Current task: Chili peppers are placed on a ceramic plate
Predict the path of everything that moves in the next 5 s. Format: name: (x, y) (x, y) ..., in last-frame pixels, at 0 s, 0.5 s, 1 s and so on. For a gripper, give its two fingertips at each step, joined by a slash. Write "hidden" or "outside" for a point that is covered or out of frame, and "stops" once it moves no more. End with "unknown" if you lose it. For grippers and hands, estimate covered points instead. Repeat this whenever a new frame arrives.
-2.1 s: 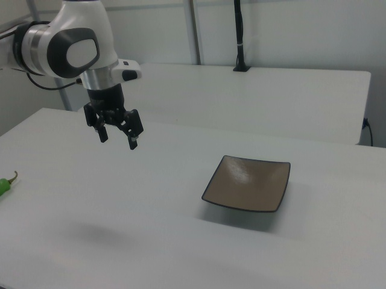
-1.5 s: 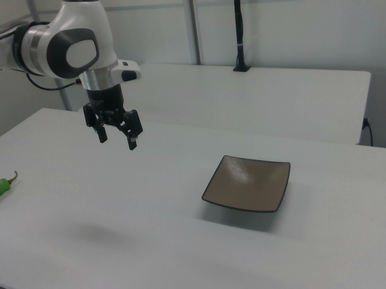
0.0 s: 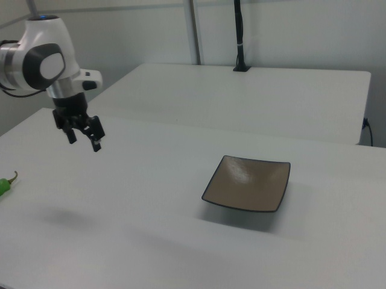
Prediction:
green chili pepper: (3, 186) (3, 186) (3, 186) (3, 186) (3, 186) (3, 185) (4, 182) (5, 178) (14, 172) (45, 162) (77, 153)
gripper: (97, 150)/(75, 143) (56, 151)/(33, 145) (25, 157)/(1, 151) (8, 169)/outside outside (1, 195)/outside outside outside (9, 179)/(0, 176) (40, 166)/(30, 165) (84, 155)/(75, 155)

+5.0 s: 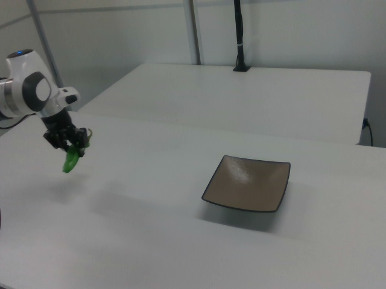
green chili pepper: (75, 153) (117, 145) (159, 137) (191, 144) (222, 152) (236, 164) (246, 177) (250, 181) stops
gripper: (82, 156)/(73, 156) (132, 143)/(122, 143) (170, 139)/(160, 138) (211, 135)/(201, 134) (235, 151)/(225, 149) (243, 154)/(218, 150) (232, 149)/(206, 144) (178, 154)/(153, 145) (139, 146)/(112, 139) (117, 141)/(90, 136) (129, 138)/(102, 132)

